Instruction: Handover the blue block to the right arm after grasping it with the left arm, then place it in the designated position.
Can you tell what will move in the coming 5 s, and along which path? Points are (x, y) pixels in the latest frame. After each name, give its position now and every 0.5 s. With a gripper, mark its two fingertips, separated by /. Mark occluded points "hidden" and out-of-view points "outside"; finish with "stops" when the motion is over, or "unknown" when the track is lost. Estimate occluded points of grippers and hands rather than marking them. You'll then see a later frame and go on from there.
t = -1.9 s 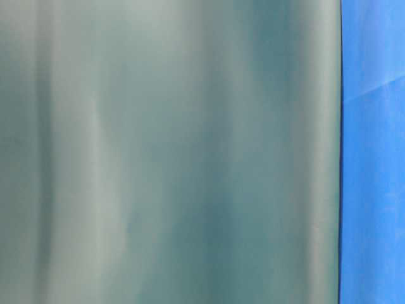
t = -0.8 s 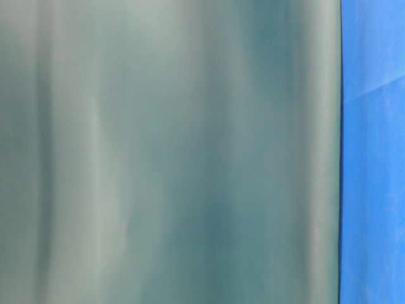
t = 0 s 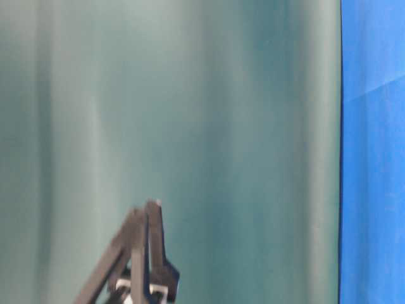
left gripper: (138, 208)/(154, 201) (192, 201)/(201, 196) (245, 194)/(247, 191) (288, 188)/(285, 186) (287, 186)/(283, 185) (287, 185)/(283, 184) (288, 182)/(284, 180) (317, 180)/(314, 179) (391, 181)/(390, 181) outside outside

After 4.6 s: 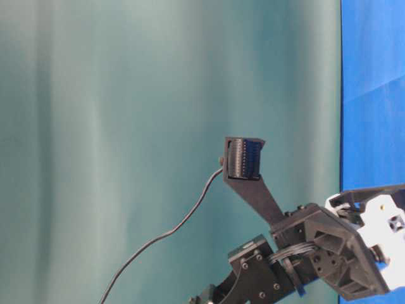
blue block: hidden hidden hidden (402, 187) (345, 192) (268, 197) (213, 205) (213, 205) (213, 205) (213, 205) (177, 192)
left gripper: outside outside outside outside (354, 195)/(345, 194) (287, 198)/(280, 196) (232, 206)/(225, 204) (232, 206)/(225, 204) (232, 205)/(225, 204) (232, 205)/(225, 203) (191, 188)/(190, 191)

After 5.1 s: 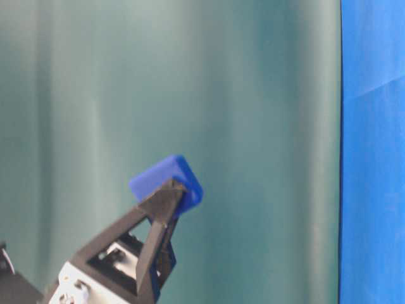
blue block: (166, 189) (156, 208) stops
left gripper: (179, 184)/(179, 187) (165, 201)/(173, 205) stops

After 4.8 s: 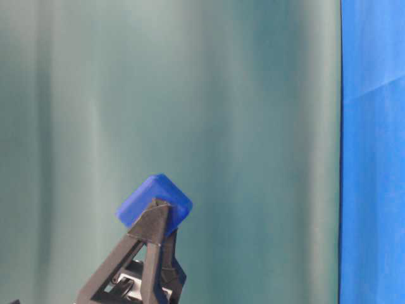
blue block: (154, 208) (154, 208) (154, 208) (157, 209) (158, 210) (158, 211) (159, 211) (159, 211) (160, 211) (161, 194) (155, 117)
right gripper: outside outside (116, 61)/(187, 36) (109, 143)/(182, 123) (106, 211)/(178, 194) (116, 220)/(185, 200) (127, 228)/(191, 206) (132, 232)/(194, 208) (132, 232)/(195, 209) (133, 210)/(194, 188) (130, 136)/(187, 110)

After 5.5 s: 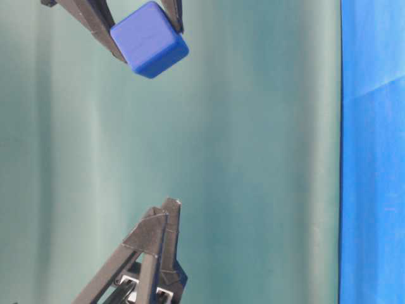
blue block: (149, 40) (148, 38) (150, 34) (147, 34) (144, 35) (144, 35) (144, 34) (193, 18) (226, 6) (247, 14) (279, 29)
left gripper: (159, 209)/(173, 199) (159, 209)/(173, 199) (159, 209)/(173, 199) (159, 209)/(173, 199) (158, 210)/(173, 199) (158, 210)/(173, 199) (158, 210)/(173, 199) (150, 205)/(167, 196) (146, 202)/(163, 193) stops
right gripper: (126, 62)/(180, 32) (119, 57)/(172, 27) (125, 41)/(153, 25) (128, 36)/(144, 26) (130, 36)/(139, 28) (130, 36)/(139, 28) (131, 36)/(140, 28) (176, 19)/(191, 11) (208, 6)/(227, 0) (228, 17)/(250, 8) (258, 37)/(287, 22)

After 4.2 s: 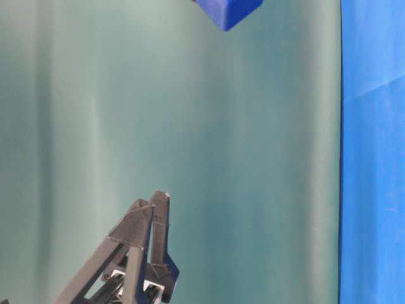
blue block: (228, 6) (260, 20) (293, 34) (341, 81) (399, 146) hidden hidden hidden hidden hidden hidden
right gripper: (209, 5)/(228, 0) (240, 25)/(265, 14) (271, 45)/(302, 27) (325, 87)/(350, 69) (393, 141)/(404, 128) (399, 152)/(404, 139) (404, 164)/(404, 150) (404, 170)/(404, 157) (404, 171)/(404, 158) (336, 139)/(351, 121) (296, 120)/(321, 100)

